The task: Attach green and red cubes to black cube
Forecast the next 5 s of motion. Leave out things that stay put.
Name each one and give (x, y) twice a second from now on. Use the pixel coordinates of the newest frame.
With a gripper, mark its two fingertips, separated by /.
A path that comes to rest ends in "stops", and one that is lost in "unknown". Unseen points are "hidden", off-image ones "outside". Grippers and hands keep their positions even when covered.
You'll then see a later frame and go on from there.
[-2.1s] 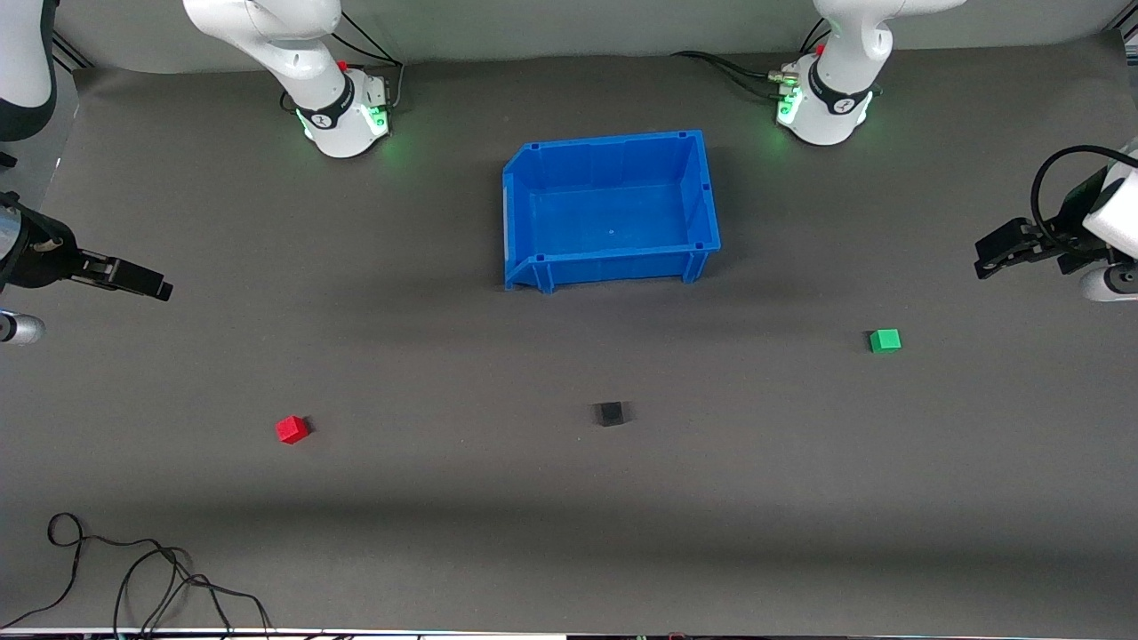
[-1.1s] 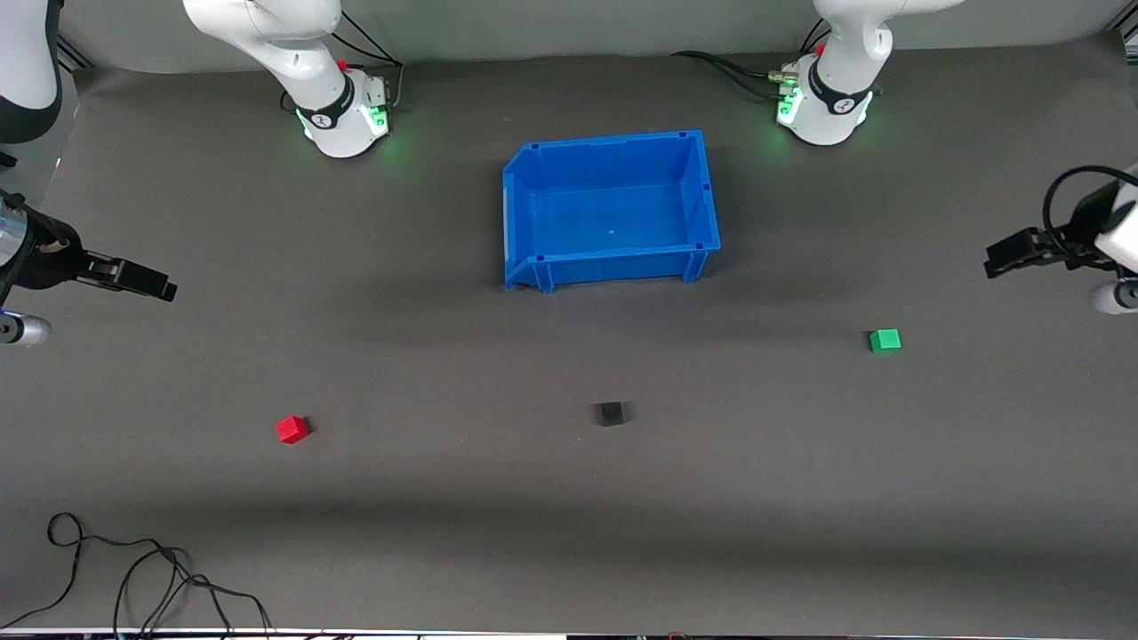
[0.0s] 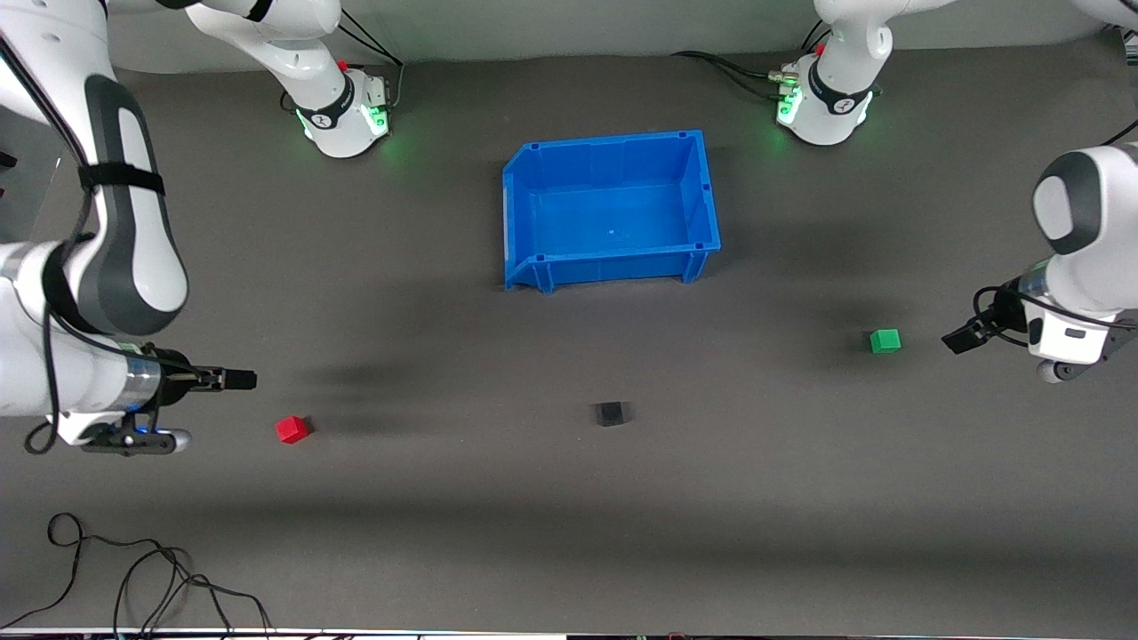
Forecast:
red cube: (292, 428) (292, 428) (292, 428) (292, 428) (292, 428) (292, 428) (298, 429) (331, 431) (404, 428) (470, 421) (521, 412)
green cube: (884, 340) (884, 340) (884, 340) (883, 341) (884, 349) (898, 358) (903, 372) (861, 398) (776, 412) (713, 412) (669, 410)
robot's left gripper: (950, 342)/(993, 312) (920, 356)/(940, 314) (905, 369)/(907, 327) (898, 365)/(896, 331) (885, 360)/(884, 340) (894, 370)/(892, 350) (912, 383)/(908, 361) (868, 415)/(862, 393) (780, 428)/(775, 407) (703, 426)/(697, 406) (660, 416)/(655, 397)
robot's right gripper: (199, 380)/(252, 381) (231, 417)/(279, 408) (262, 441)/(308, 428) (272, 446)/(316, 432) (275, 448)/(318, 434) (287, 447)/(305, 441) (293, 444)/(311, 443) (310, 438)/(323, 447) (404, 428)/(410, 446) (471, 416)/(471, 436) (545, 388)/(543, 408)

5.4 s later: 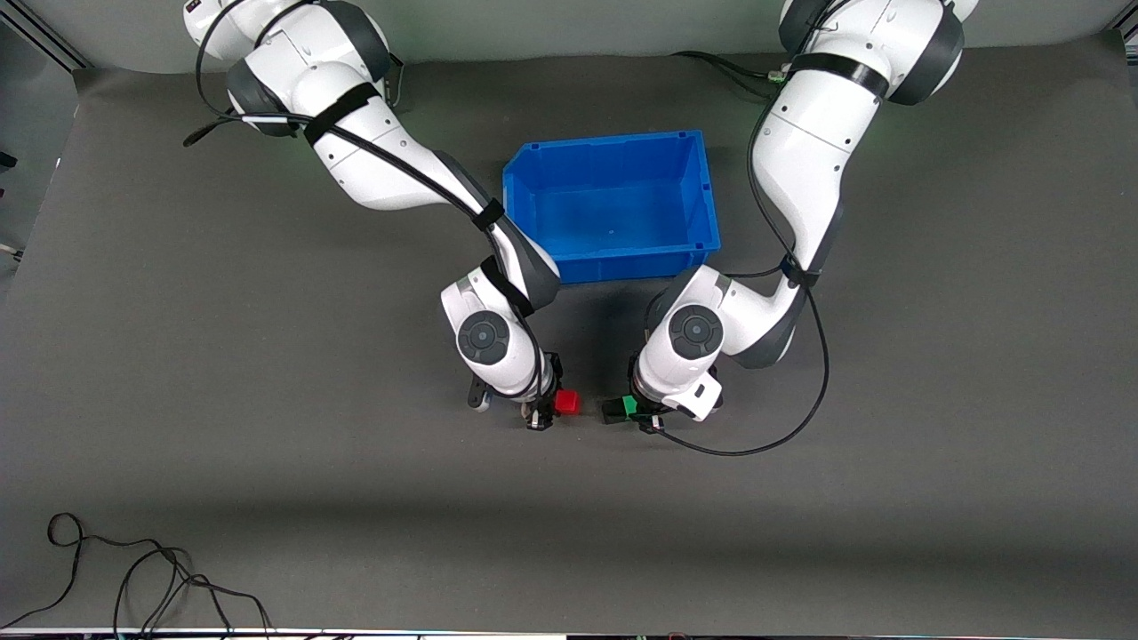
red cube: (565, 404) (573, 410) (579, 414) (584, 411) stops
robot's left gripper: (637, 418)/(633, 399) (632, 416)/(628, 397) (628, 417)/(624, 398) (630, 421)/(625, 399) (633, 437)/(624, 391) (649, 425)/(641, 377) (712, 412)/(715, 358) (833, 396)/(867, 350) (899, 334)/(951, 310) (951, 269)/(1017, 265) (985, 244)/(1058, 242)
robot's right gripper: (559, 394)/(555, 413) (566, 410)/(561, 428) (571, 406)/(567, 425) (575, 403)/(571, 422) (579, 402)/(575, 421) (580, 399)/(577, 420) (576, 391)/(569, 437) (490, 372)/(495, 429) (309, 301)/(343, 354) (135, 259)/(199, 277) (124, 292)/(192, 298)

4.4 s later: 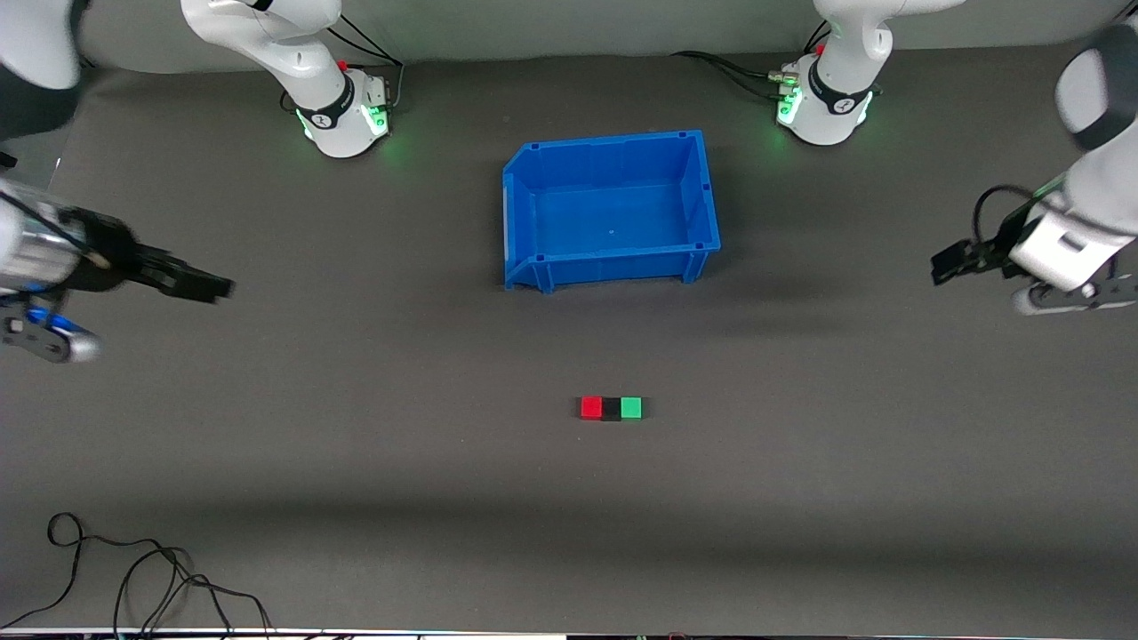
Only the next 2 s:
robot's left gripper: (939, 279)/(1003, 272) (977, 243)/(1050, 241) (1000, 258)/(1077, 255) (1003, 264)/(1080, 261) (999, 272)/(1076, 270)
robot's right gripper: (167, 261)/(226, 287) (127, 284)/(195, 291) (112, 292)/(178, 296) (113, 293)/(179, 296) (81, 274)/(147, 279)

